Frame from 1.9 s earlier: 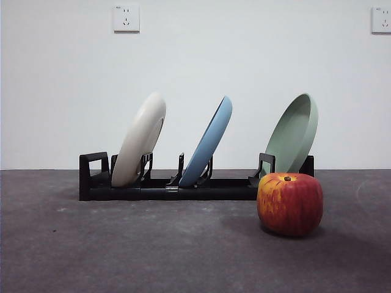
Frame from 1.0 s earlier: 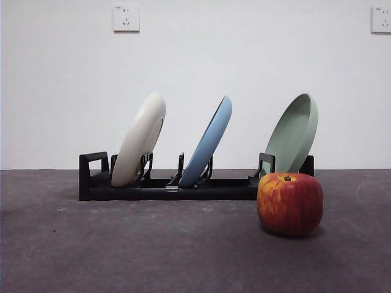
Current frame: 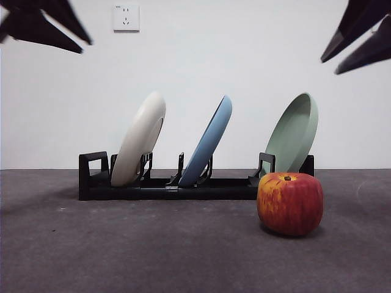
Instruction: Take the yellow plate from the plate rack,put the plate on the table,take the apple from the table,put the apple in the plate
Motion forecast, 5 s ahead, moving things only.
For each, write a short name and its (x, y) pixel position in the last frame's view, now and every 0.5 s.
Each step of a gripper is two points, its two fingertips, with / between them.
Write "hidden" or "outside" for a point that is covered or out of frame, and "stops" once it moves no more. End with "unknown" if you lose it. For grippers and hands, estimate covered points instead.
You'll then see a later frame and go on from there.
cream white plate: (139, 140) (139, 140) (140, 136) (137, 85) (129, 71) (128, 165) (139, 219) (140, 224) stops
red apple: (290, 204) (290, 204) (290, 204) (290, 204) (290, 204) (290, 204) (290, 204) (290, 204) (290, 204) (290, 204) (270, 184)
left gripper: (82, 52)/(92, 44) (120, 82)/(135, 76) (148, 96)/(162, 94) (156, 41)/(163, 43) (166, 33)/(173, 37) (179, 146)/(184, 152) (189, 227)/(195, 240) (190, 100)/(219, 105) outside outside outside
right gripper: (321, 62)/(335, 73) (315, 58)/(340, 79) (312, 57)/(344, 83) (314, 59)/(346, 84) (322, 60)/(355, 84) (329, 62)/(362, 85) (329, 61)/(362, 85) (302, 47)/(351, 78) (256, 138)/(310, 141) (246, 217)/(309, 200) (235, 207)/(284, 194)

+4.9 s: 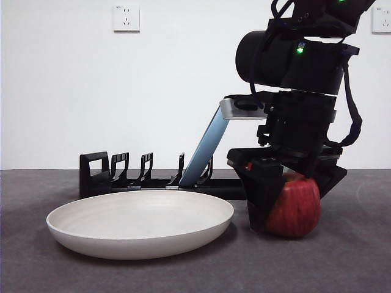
red apple: (288, 204) (198, 104) (153, 137) (146, 194) (146, 202) stops
right gripper: (255, 230)/(303, 212) (158, 119)/(210, 124) (113, 156)/(169, 155) (110, 220)/(165, 207) (105, 231)/(169, 214) (107, 207)/(174, 196) (128, 99)/(190, 110) (193, 16)/(249, 32) outside outside (338, 125)/(340, 132)

